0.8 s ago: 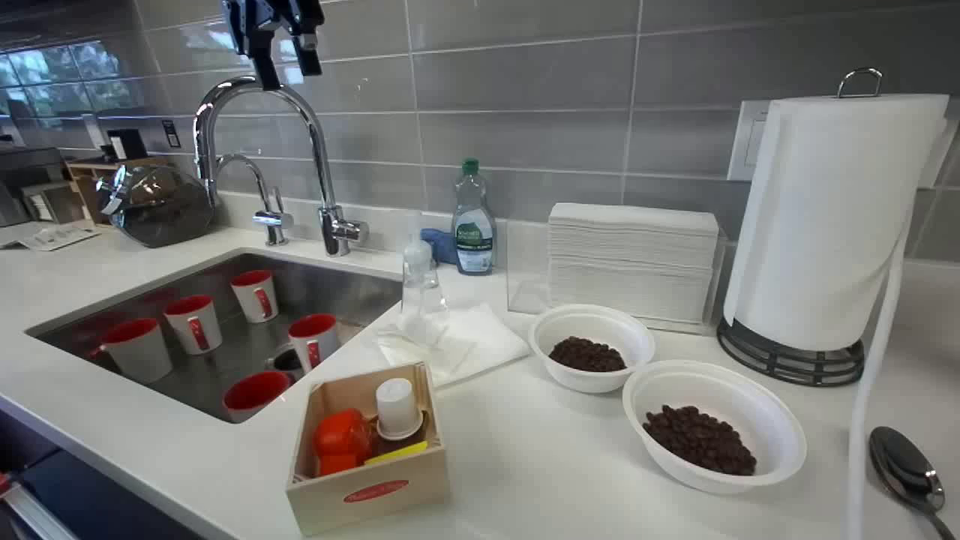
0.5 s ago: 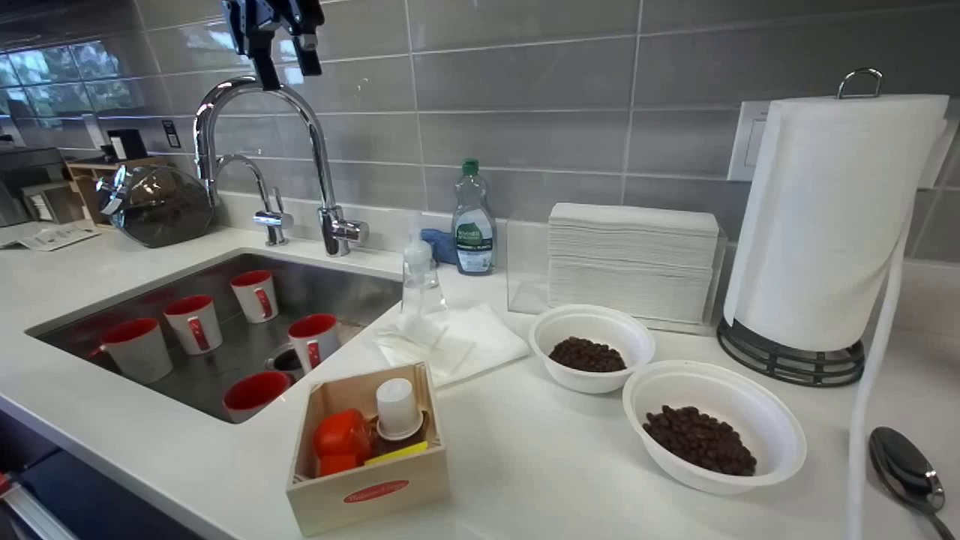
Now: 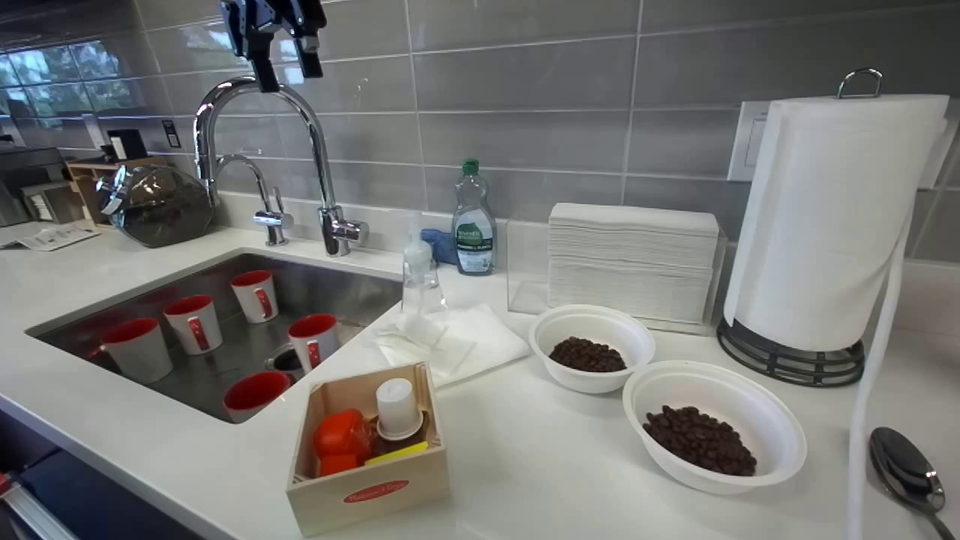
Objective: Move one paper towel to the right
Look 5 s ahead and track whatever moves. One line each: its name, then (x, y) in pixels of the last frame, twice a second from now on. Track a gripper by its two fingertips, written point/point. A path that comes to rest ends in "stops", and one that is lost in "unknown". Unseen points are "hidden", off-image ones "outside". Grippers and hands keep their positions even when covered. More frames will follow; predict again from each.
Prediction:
gripper: (317, 77)/(276, 92) (363, 105)/(299, 118) (428, 173)/(353, 184) (434, 244)/(359, 253) (441, 270)/(368, 280) (450, 298)/(382, 309) (462, 320)/(399, 329) (473, 338)/(413, 347) (469, 353)/(425, 358) (463, 353)/(456, 354) (458, 345)/(458, 345)

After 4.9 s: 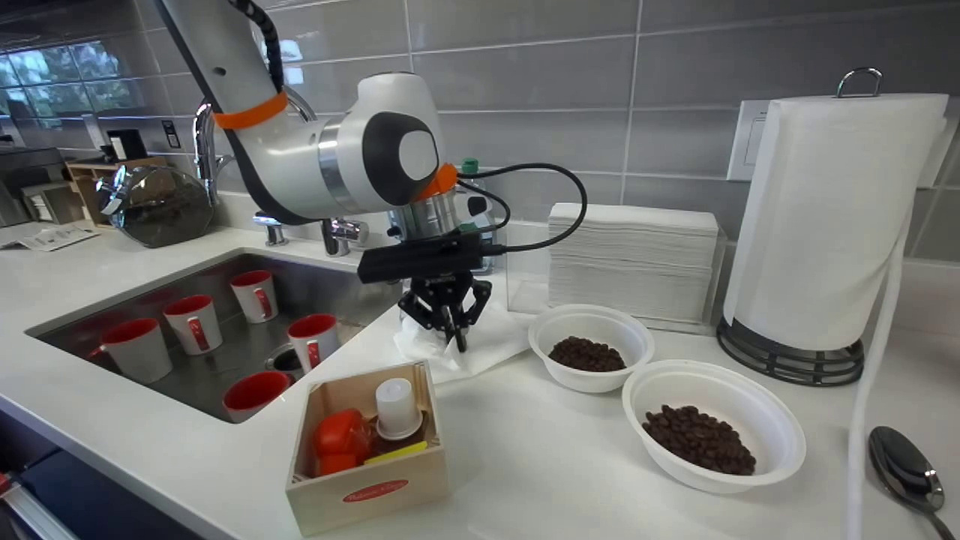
white paper towel: (435, 347) (439, 325) (444, 303) (459, 294) (490, 334) (514, 421) (534, 470) (550, 445) (567, 467) (584, 489) (594, 503)
gripper: (458, 348)/(458, 348) (461, 317)/(461, 317) (452, 290)/(452, 290) (458, 273)/(458, 273) (496, 314)/(496, 314) (520, 405)/(520, 405) (544, 462)/(542, 461) (600, 439)/(541, 428) (612, 382)/(527, 376) (572, 303)/(497, 313) (527, 279)/(460, 293)

